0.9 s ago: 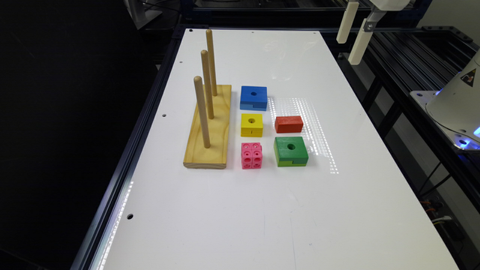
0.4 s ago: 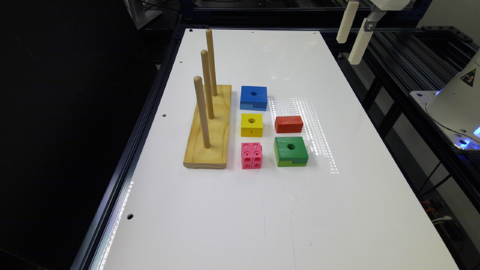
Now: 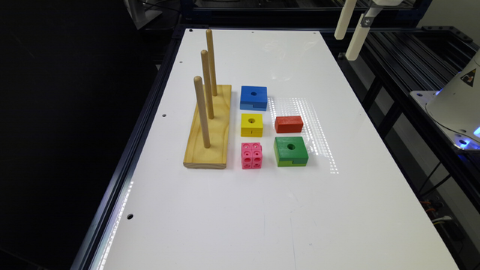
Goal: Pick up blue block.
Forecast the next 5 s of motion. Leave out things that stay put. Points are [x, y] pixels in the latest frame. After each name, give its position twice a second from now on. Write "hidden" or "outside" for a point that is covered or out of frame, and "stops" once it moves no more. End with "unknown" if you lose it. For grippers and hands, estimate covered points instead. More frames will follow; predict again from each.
gripper: [342, 46] [339, 43] [324, 43] [305, 44] [294, 42] [274, 40] [273, 41] [271, 56] [269, 59] [267, 57] [264, 64]

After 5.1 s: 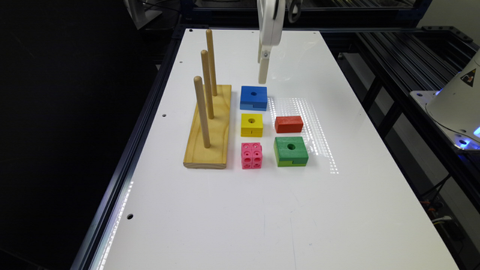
gripper: [263, 67] [260, 72] [258, 72] [257, 80] [254, 82] [255, 87] [254, 88] [254, 93] stops

